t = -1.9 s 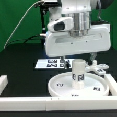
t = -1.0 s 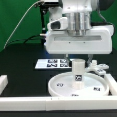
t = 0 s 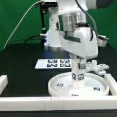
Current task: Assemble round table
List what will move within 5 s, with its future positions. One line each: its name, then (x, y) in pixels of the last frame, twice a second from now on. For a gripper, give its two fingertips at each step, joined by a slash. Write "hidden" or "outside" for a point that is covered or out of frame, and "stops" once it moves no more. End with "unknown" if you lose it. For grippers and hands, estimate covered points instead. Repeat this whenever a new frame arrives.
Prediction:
gripper: (76, 65)/(82, 68) (80, 65)/(79, 69) (82, 66)/(76, 69) (79, 64)/(80, 68) (74, 65)/(86, 68) (72, 67)/(90, 68) (66, 66)/(85, 66) (71, 66)/(81, 67) (73, 65)/(80, 68) (76, 65)/(77, 69) (78, 65)/(75, 69)

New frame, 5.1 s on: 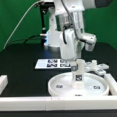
gripper: (78, 64)/(75, 70) (81, 50)/(87, 53) (80, 51)/(87, 55) (84, 49)/(94, 52) (84, 49)/(101, 50) (88, 52)/(108, 52) (88, 54)/(107, 54) (85, 54)/(102, 55) (81, 53)/(98, 55) (84, 54)/(100, 56) (89, 54)/(104, 56)

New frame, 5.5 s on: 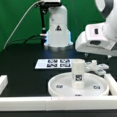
white cross-shaped table base: (95, 68) (95, 68) (95, 68) (95, 68) (95, 68) (95, 68) (95, 68) (93, 68) (91, 53) (78, 49) (64, 46)
gripper: (89, 56)/(105, 58) (90, 58)/(106, 60) (89, 60)/(105, 62) (88, 58)/(103, 61) (88, 59)/(104, 62) (86, 61)/(101, 65) (87, 61)/(99, 65) (91, 62)/(96, 63) (89, 47)/(94, 48) (67, 35)/(73, 35) (65, 39)/(71, 39)

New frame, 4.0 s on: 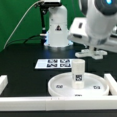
white cross-shaped table base: (91, 53) (78, 49) (64, 46) (52, 44) (44, 52) (37, 61) (33, 58) (25, 63) (27, 69) (29, 71) (29, 71)
gripper: (89, 47)/(94, 48) (67, 35)/(73, 35) (65, 39)/(71, 39) (44, 43)/(50, 43) (42, 50)/(47, 50) (35, 56)/(40, 57) (30, 54)/(35, 55) (23, 60)/(28, 61) (31, 68)/(36, 69) (27, 67)/(40, 70) (26, 57)/(42, 59)

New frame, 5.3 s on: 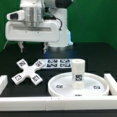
white cross-shaped table base: (29, 71) (29, 71) (29, 71) (29, 71) (29, 71) (29, 71) (29, 71) (29, 71) (29, 71) (30, 67) (35, 57)
gripper: (25, 52)/(41, 53) (20, 51)/(38, 51) (20, 53)/(39, 53) (14, 61)/(32, 61) (16, 64)/(34, 64) (18, 67)/(36, 68) (18, 69)/(36, 69) (20, 72)/(37, 72) (20, 72)/(38, 73) (23, 72)/(35, 73) (30, 55)/(43, 55)

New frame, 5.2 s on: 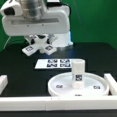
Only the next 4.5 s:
white cross-shaped table base: (41, 44) (43, 46) (55, 44) (65, 43) (73, 48) (76, 52) (78, 56) (77, 57) (78, 58) (79, 58)
gripper: (34, 45)/(47, 44) (32, 48)/(45, 48) (47, 43)/(62, 43) (58, 43)/(72, 42) (67, 48)/(81, 48) (70, 51)/(84, 51) (71, 55)/(85, 56) (70, 57)/(84, 57) (72, 57)/(85, 58) (75, 57)/(83, 59)

